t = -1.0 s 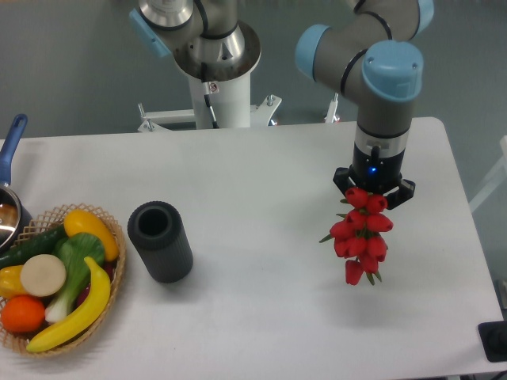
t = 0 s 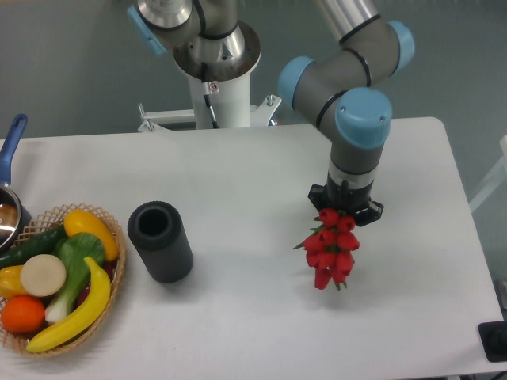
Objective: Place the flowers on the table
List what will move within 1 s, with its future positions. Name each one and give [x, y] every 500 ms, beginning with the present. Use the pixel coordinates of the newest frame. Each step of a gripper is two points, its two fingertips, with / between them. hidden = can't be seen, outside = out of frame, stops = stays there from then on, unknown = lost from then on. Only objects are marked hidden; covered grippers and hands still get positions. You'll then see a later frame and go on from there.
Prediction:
red tulip bouquet: [331, 245] [313, 254] [277, 244]
black robot gripper: [338, 220]/[350, 222] [317, 222]/[351, 233] [307, 221]/[353, 237]

